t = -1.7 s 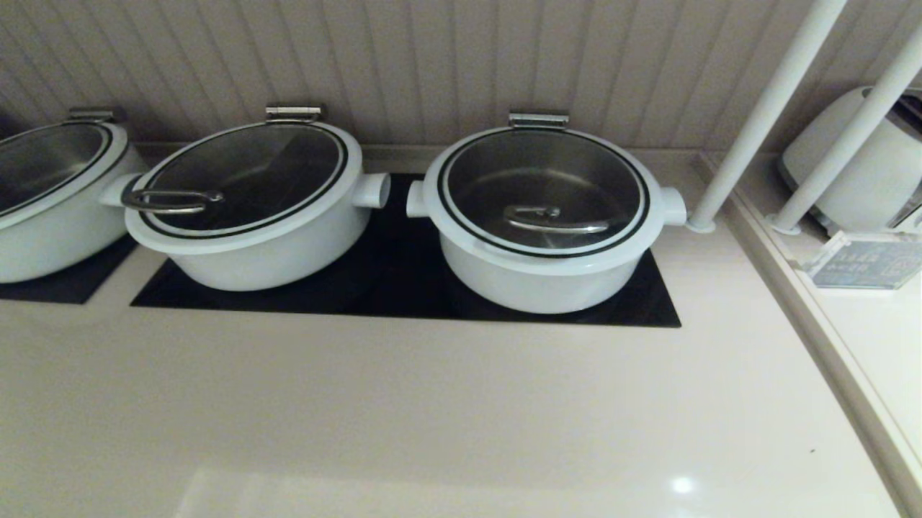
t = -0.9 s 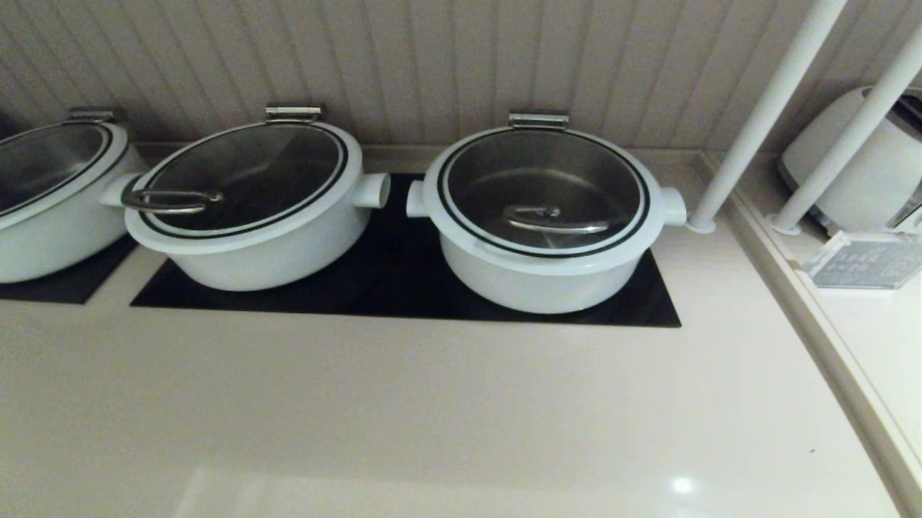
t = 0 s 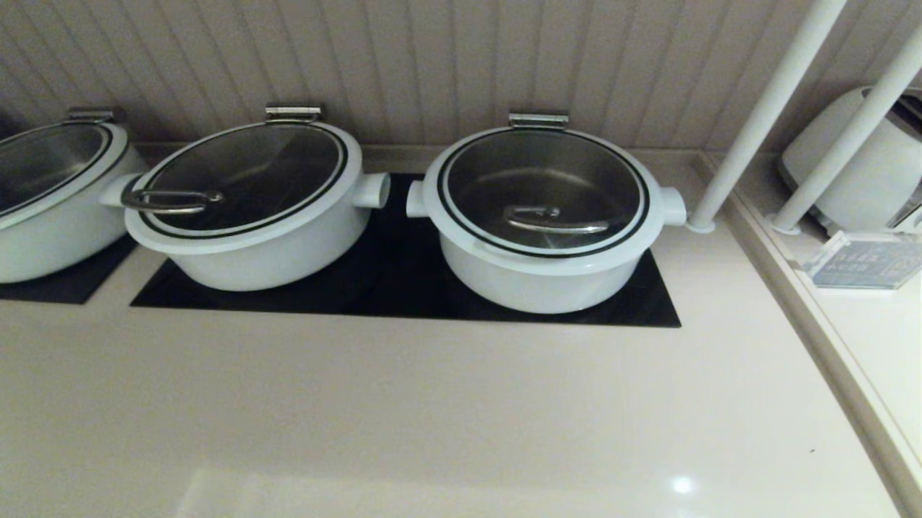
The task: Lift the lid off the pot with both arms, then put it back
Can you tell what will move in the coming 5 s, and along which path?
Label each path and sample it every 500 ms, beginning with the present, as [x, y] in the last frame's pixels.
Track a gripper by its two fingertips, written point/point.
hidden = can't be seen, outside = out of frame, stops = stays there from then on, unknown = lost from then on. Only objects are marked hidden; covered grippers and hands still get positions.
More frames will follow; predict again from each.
robot's left gripper: outside outside outside outside outside outside outside outside outside [58, 393]/[62, 394] [240, 307]/[243, 308]
robot's right gripper: outside [864, 347]/[866, 344] [696, 294]/[697, 292] [608, 254]/[609, 252] [586, 239]/[588, 238] [550, 227]/[552, 226] [547, 210]/[549, 209] [555, 195]/[557, 193] [559, 183]/[561, 182] [559, 171]/[561, 170] [559, 168]/[561, 168]

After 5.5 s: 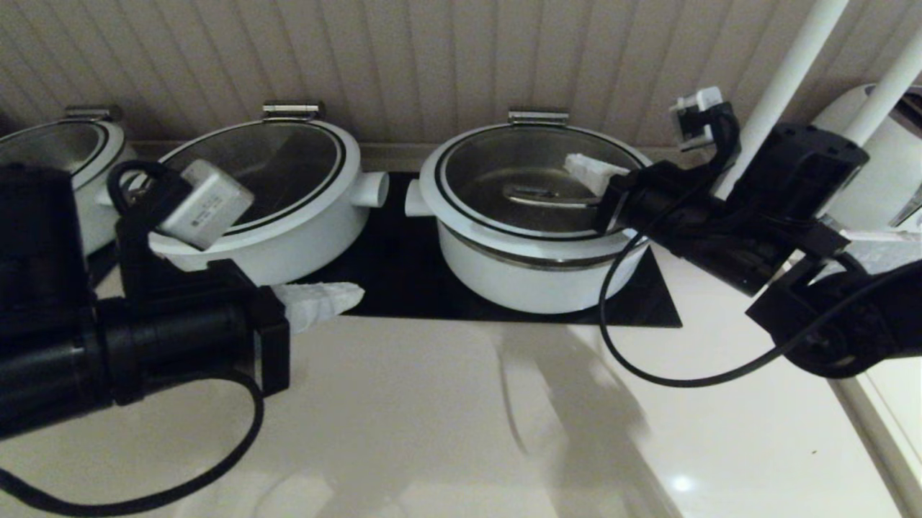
glass pot lid with white rim: [545, 187] [540, 184] [540, 184] [538, 183] [538, 183] [542, 180] [545, 175] [546, 175] [546, 172] stops
robot's left gripper: [363, 286]/[365, 288] [392, 283]/[394, 284] [409, 263]/[411, 264] [448, 261]/[450, 262] [458, 240]/[461, 240] [467, 207]/[469, 207] [470, 199]/[472, 200] [471, 203]/[474, 203] [477, 187]/[479, 188] [480, 178]/[483, 179] [481, 179]/[483, 180]
robot's right gripper: [561, 155]/[563, 155] [561, 149]/[563, 148] [570, 147]/[572, 146] [568, 142]/[570, 141] [570, 129]/[572, 129] [592, 126]/[595, 125] [665, 110]/[667, 109] [691, 140]/[693, 139] [672, 184]/[673, 183] [634, 196]/[636, 196] [615, 210]/[616, 209]

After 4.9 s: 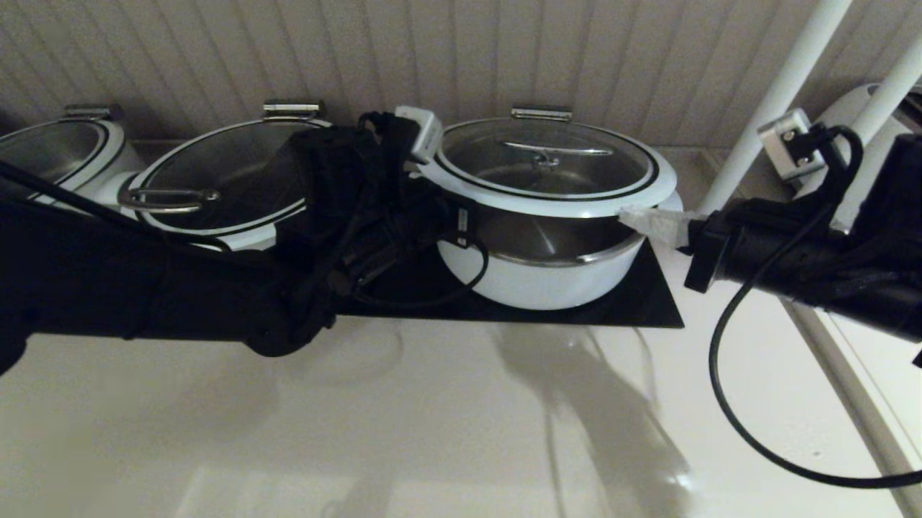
glass pot lid with white rim: [546, 165] [546, 166] [547, 161] [547, 161] [547, 160] [548, 152] [548, 147] [549, 140] [549, 133] [550, 129] [551, 123]
robot's left gripper: [480, 179]/[483, 179] [482, 179]/[485, 180] [485, 168]/[488, 169] [484, 167]/[486, 168] [484, 169]/[487, 170] [482, 191]/[484, 191] [462, 240]/[465, 241] [378, 268]/[380, 269] [227, 358]/[230, 359] [70, 495]/[74, 496] outside
robot's right gripper: [615, 208]/[617, 207] [633, 233]/[635, 232] [620, 247]/[622, 246] [592, 228]/[593, 227] [585, 188]/[587, 187] [589, 164]/[591, 163] [596, 154]/[597, 153] [597, 143]/[599, 142] [598, 135]/[600, 135] [600, 132]/[602, 132] [602, 123]/[604, 122]

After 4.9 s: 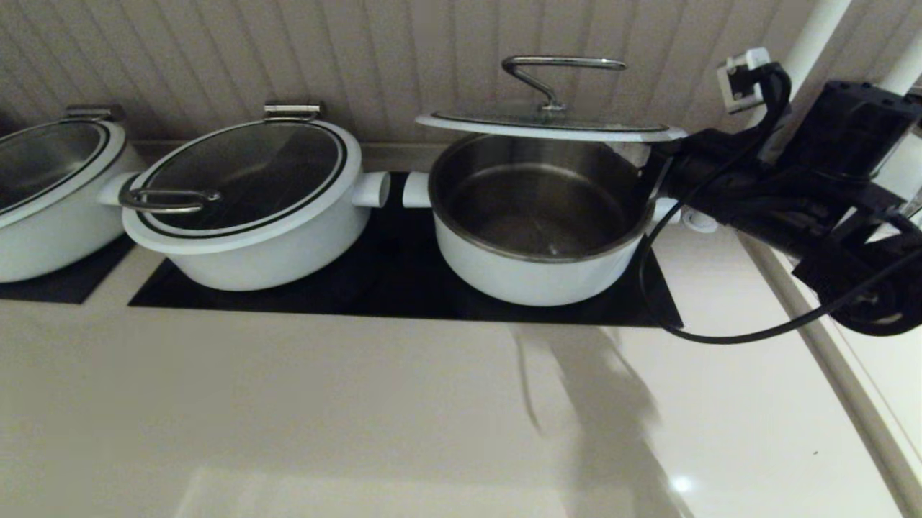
glass pot lid with white rim: [550, 124] [552, 120] [552, 118] [552, 118] [552, 118] [552, 117] [553, 114] [553, 111] [554, 109] [556, 103] [557, 96]
robot's right gripper: [601, 125]/[603, 124] [602, 119]/[604, 119] [603, 117]/[605, 117] [603, 117]/[605, 117] [607, 118]/[609, 117] [609, 117]/[611, 116] [612, 113]/[615, 112] [613, 111]/[615, 110] [614, 106]/[616, 106] [615, 97]/[617, 96] [624, 88]/[627, 87]

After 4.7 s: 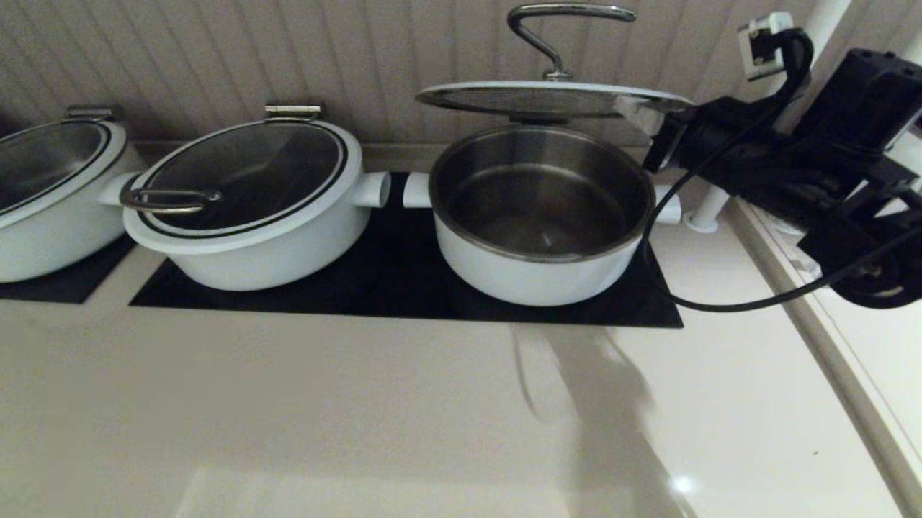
glass pot lid with white rim: [556, 101] [557, 93] [558, 83] [560, 68] [562, 53] [564, 37] [567, 28] [569, 19] [569, 19] [570, 21] [571, 27]
robot's right gripper: [620, 90]/[622, 90] [624, 84]/[626, 84] [624, 69]/[626, 69] [626, 53]/[628, 52] [629, 39]/[632, 38] [636, 18]/[638, 18] outside outside outside outside [674, 7]/[676, 6]

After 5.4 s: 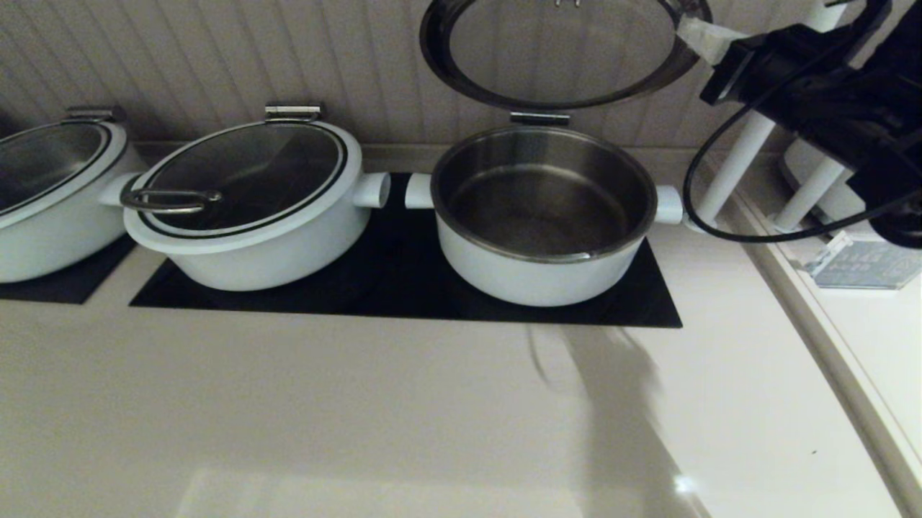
robot's right gripper: [679, 20]/[681, 20] [685, 64]/[687, 63] [719, 78]/[721, 78] [767, 45]/[769, 45] [787, 11]/[790, 11] outside outside outside outside outside outside

